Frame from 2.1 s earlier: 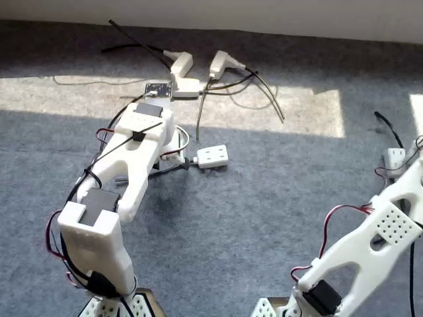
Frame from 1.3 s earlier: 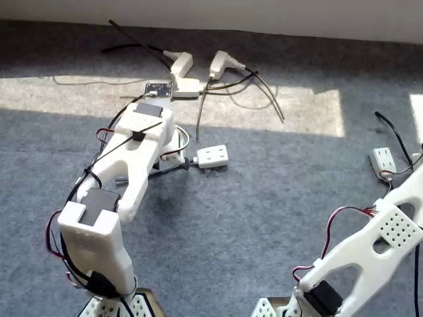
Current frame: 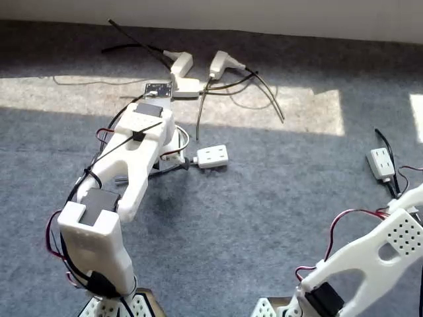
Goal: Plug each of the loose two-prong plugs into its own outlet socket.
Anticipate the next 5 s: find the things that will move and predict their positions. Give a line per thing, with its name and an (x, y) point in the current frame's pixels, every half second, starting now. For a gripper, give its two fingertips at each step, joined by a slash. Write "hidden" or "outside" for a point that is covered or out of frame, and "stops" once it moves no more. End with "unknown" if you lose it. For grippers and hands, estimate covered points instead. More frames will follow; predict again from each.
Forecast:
white two-prong plug with black cord: hidden hidden hidden hidden (295, 122) (255, 154) (233, 176) stops
left gripper: (156, 168)/(187, 168) (156, 168)/(187, 168) (156, 168)/(187, 168) (150, 167)/(181, 166) (136, 164)/(167, 160) (131, 162)/(162, 157) (139, 167)/(170, 163) (176, 181)/(208, 178) (226, 182)/(260, 188) (223, 177)/(256, 181) (226, 174)/(257, 178)
right gripper: (410, 213)/(422, 223) outside outside outside (301, 122)/(290, 119) (262, 155)/(247, 153) (263, 145)/(235, 146) (360, 155)/(320, 140) (373, 201)/(333, 190) (368, 213)/(329, 199) (366, 213)/(328, 199)

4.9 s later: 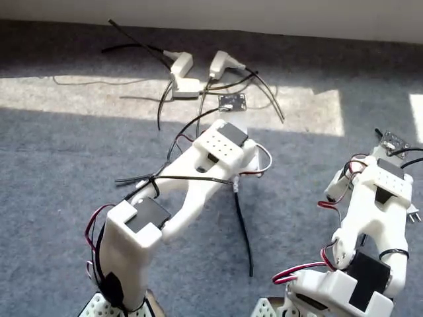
white two-prong plug with black cord: (235, 177) (233, 177) (233, 177) (233, 177) (233, 177) (231, 167) (229, 165) (234, 153) (245, 154) (271, 174) (271, 174)
left gripper: (226, 174)/(258, 177) (225, 177)/(255, 182) (225, 177)/(255, 182) (226, 177)/(255, 183) (227, 176)/(241, 178) (226, 167)/(237, 169) (224, 163)/(235, 168) (228, 150)/(241, 157) (239, 152)/(252, 158) (265, 170)/(276, 178) (265, 170)/(276, 178)
right gripper: (368, 213)/(329, 199) (362, 215)/(324, 201) (362, 215)/(324, 201) (360, 217)/(322, 203) (360, 217)/(322, 203) (354, 222)/(320, 206) (349, 222)/(319, 204) (340, 213)/(311, 198) (325, 175)/(292, 168) (311, 157)/(296, 153) (291, 165)/(278, 162)

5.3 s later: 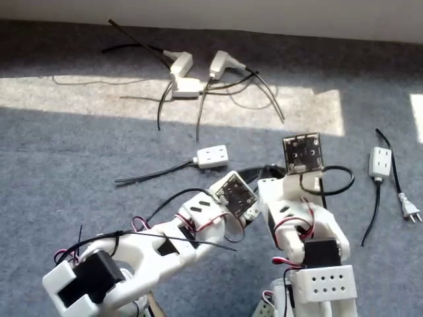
white outlet socket with black cord: (211, 157) (211, 157) (211, 157) (211, 157) (211, 157) (211, 157) (211, 157) (210, 157) (209, 157) (206, 157) (202, 157)
white two-prong plug with black cord: (272, 174) (264, 184) (273, 176) (258, 156) hidden hidden hidden hidden hidden hidden (210, 147)
left gripper: (266, 170)/(276, 178) (262, 176)/(269, 187) (271, 172)/(278, 179) (247, 149)/(254, 155) (210, 139)/(220, 142) (211, 136)/(220, 137) (213, 140)/(222, 140) (215, 143)/(225, 143) (215, 146)/(224, 145) (210, 146)/(219, 145) (205, 147)/(214, 144)
right gripper: (279, 170)/(268, 167) (281, 158)/(272, 156) (299, 157)/(290, 156) (315, 163)/(308, 161) (301, 177)/(294, 177) (295, 178)/(288, 179) stops

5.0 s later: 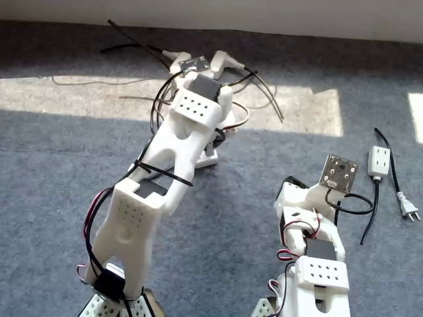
white two-prong plug with black cord: (210, 147) (210, 147) (211, 147) (211, 147) (211, 147) (213, 147) (214, 149) (210, 151) (208, 151) (208, 151) (205, 160)
left gripper: (205, 147)/(214, 144) (205, 147)/(214, 144) (206, 147)/(215, 144) (206, 147)/(216, 144) (207, 147)/(216, 145) (208, 148)/(217, 145) (210, 149)/(219, 147) (206, 151)/(215, 149) (200, 144)/(235, 136) (183, 125)/(220, 138) (193, 138)/(218, 170)

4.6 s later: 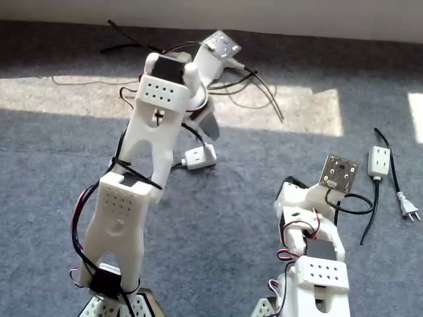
white outlet socket with black cord: (200, 157) hidden hidden (181, 147) (181, 147) (181, 146) (182, 144) (184, 110) (189, 56) (194, 46) (201, 53)
white two-prong plug with black cord: (208, 151) (205, 163) (202, 162) (197, 157) (196, 156) (197, 156) (197, 154) (201, 113) (208, 52) (211, 37) (217, 47)
left gripper: (180, 120)/(215, 139) (197, 142)/(218, 177) (197, 146)/(213, 180) (184, 138)/(193, 158) (181, 125)/(199, 150) (175, 130)/(190, 162) (170, 137)/(179, 167) (173, 108)/(184, 119) (179, 57)/(195, 62) (184, 46)/(201, 49) (188, 57)/(219, 66)

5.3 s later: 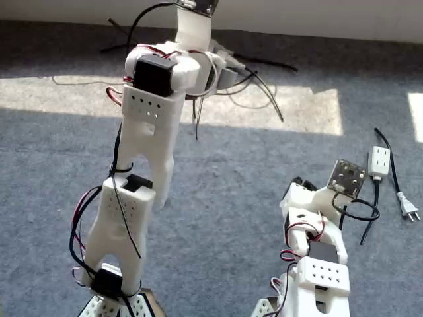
white outlet socket with black cord: (379, 162) (379, 162) (379, 162) (379, 162) hidden hidden hidden (211, 160) (213, 159) stops
left gripper: (192, 61)/(236, 75) (193, 90)/(236, 104) (195, 118)/(236, 133) (197, 147)/(236, 162) (196, 147)/(235, 160) (174, 136)/(214, 144) (138, 119)/(178, 120) (103, 102)/(143, 95) (112, 113)/(151, 104) (130, 129)/(165, 118) (133, 130)/(166, 120)
right gripper: (307, 182)/(297, 178) (337, 177)/(322, 171) (367, 173)/(346, 165) (398, 168)/(370, 158) (393, 167)/(370, 158) (354, 164)/(333, 156) (294, 162)/(272, 152) (233, 159)/(211, 147) (309, 159)/(283, 148) (402, 170)/(373, 158) (420, 208)/(400, 195)

